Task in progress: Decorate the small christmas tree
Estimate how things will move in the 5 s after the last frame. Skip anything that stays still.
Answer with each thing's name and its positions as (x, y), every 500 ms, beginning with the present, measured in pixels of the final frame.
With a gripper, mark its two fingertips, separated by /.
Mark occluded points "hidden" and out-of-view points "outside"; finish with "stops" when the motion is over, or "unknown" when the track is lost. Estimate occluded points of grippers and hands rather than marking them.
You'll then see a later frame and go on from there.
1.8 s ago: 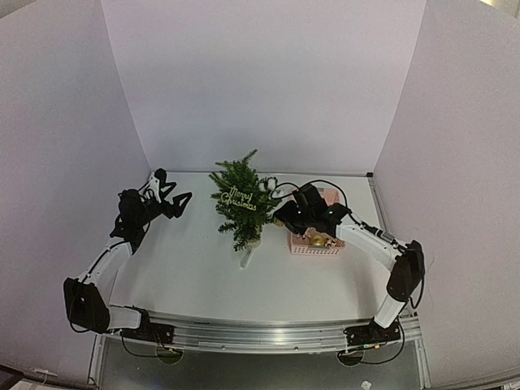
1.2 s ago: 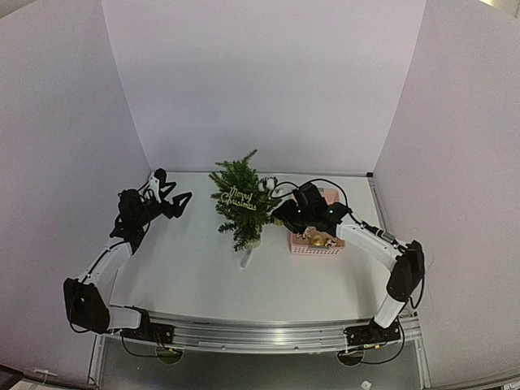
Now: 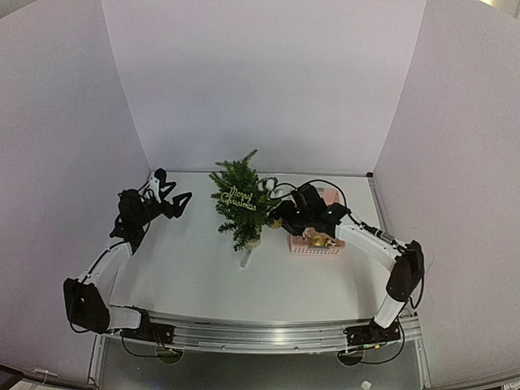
glittery gold ball ornament: (275, 221) (275, 236) stops
right gripper: (269, 214)/(282, 225) (268, 214)/(281, 226) (268, 214)/(281, 226) (268, 214)/(281, 226) (268, 214)/(281, 226) (268, 214)/(281, 226) (270, 213)/(283, 224) (271, 211)/(285, 222) (273, 212)/(287, 222) (281, 206)/(296, 218) (313, 202)/(326, 214)

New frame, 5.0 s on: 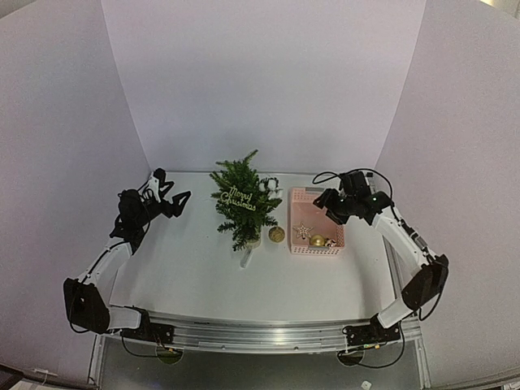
smooth gold ball ornament: (318, 241) (318, 241) (318, 241) (317, 241) (317, 240) (318, 228) (320, 193) (299, 183) (250, 216) (224, 242) (224, 238)
left gripper: (174, 182)/(191, 192) (171, 186)/(188, 193) (172, 189)/(189, 195) (172, 189)/(189, 196) (171, 188)/(188, 195) (172, 188)/(188, 195) (172, 186)/(188, 195) (174, 183)/(186, 198) (179, 191)/(188, 211) (192, 213)/(196, 231) (200, 221)/(202, 235)
right gripper: (313, 202)/(326, 214) (310, 224)/(328, 231) (309, 237)/(328, 241) (307, 240)/(326, 242) (310, 240)/(325, 242) (312, 228)/(327, 230) (314, 195)/(327, 196) (295, 186)/(304, 181) (246, 222)/(256, 213) (219, 248)/(229, 238) (219, 243)/(230, 234)

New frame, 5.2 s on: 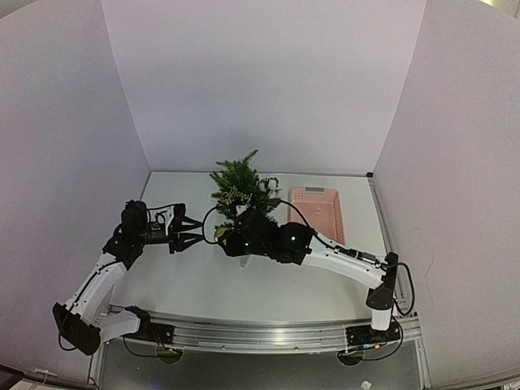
smooth gold ball ornament: (224, 236) (225, 237) (226, 236) (227, 236) (227, 237) (228, 244) (226, 257) (221, 252) (211, 238) (211, 231) (214, 230)
left gripper: (203, 224)/(205, 237) (213, 226)/(215, 236) (214, 227)/(216, 235) (216, 226)/(218, 234) (217, 227)/(218, 232) (216, 233)/(216, 235) (214, 242)/(214, 244) (214, 239)/(214, 240) (213, 229)/(213, 231) (214, 225)/(214, 226) (216, 224)/(216, 225)
right gripper: (219, 241)/(230, 232) (220, 242)/(231, 233) (221, 241)/(232, 232) (222, 241)/(232, 232) (223, 242)/(233, 233) (223, 248)/(233, 239) (223, 260)/(230, 249) (224, 256)/(231, 246) (232, 251)/(240, 240) (238, 253)/(246, 240) (239, 253)/(246, 241)

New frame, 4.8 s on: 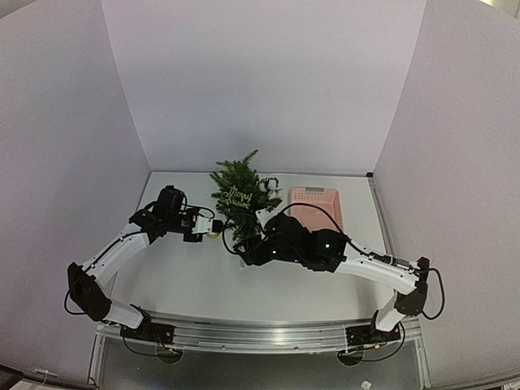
smooth gold ball ornament: (213, 231) (215, 230) (212, 230) (211, 234) (208, 245) (207, 248) (208, 245) (208, 246) (205, 248) (205, 245) (212, 243)
left gripper: (215, 224)/(215, 226) (217, 223)/(217, 224) (213, 221)/(213, 222) (208, 223)/(208, 224) (205, 233)/(205, 234) (205, 234)/(205, 236) (205, 234)/(205, 236) (205, 234)/(205, 236) (205, 234)/(205, 236) (205, 234)/(205, 236) (210, 232)/(210, 233)
right gripper: (239, 253)/(246, 241) (239, 253)/(246, 241) (225, 251)/(236, 244) (214, 243)/(226, 235) (206, 237)/(214, 231) (203, 236)/(212, 231) (204, 236)/(210, 232) (206, 236)/(209, 233) (206, 236)/(208, 234) (204, 237)/(206, 235) (211, 236)/(213, 234)

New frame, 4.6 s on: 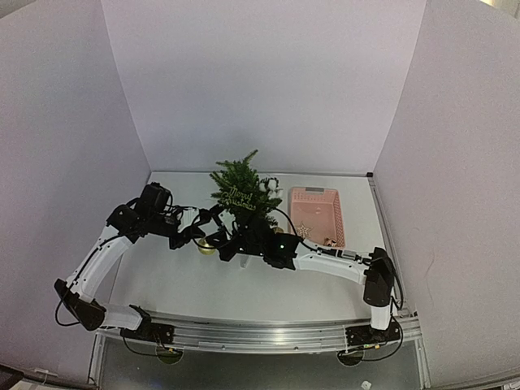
smooth gold ball ornament: (207, 245) (213, 242) (219, 239) (214, 234) (217, 236) (218, 241) (219, 241) (217, 246) (216, 242) (220, 243) (221, 243)
left gripper: (206, 234)/(206, 236) (211, 231)/(211, 233) (216, 228)/(216, 230) (218, 223)/(218, 224) (218, 223)/(218, 225) (216, 228)/(216, 230) (216, 230)/(216, 232) (215, 233)/(215, 235) (215, 235)/(215, 236) (216, 234)/(216, 236) (217, 231)/(217, 232)
right gripper: (206, 237)/(207, 236) (213, 236)/(214, 234) (220, 234)/(222, 232) (225, 234)/(227, 232) (223, 235)/(225, 233) (220, 240)/(222, 238) (216, 241)/(218, 239) (211, 240)/(213, 239) (213, 239)/(214, 238) (217, 236)/(219, 235) (222, 236)/(224, 234)

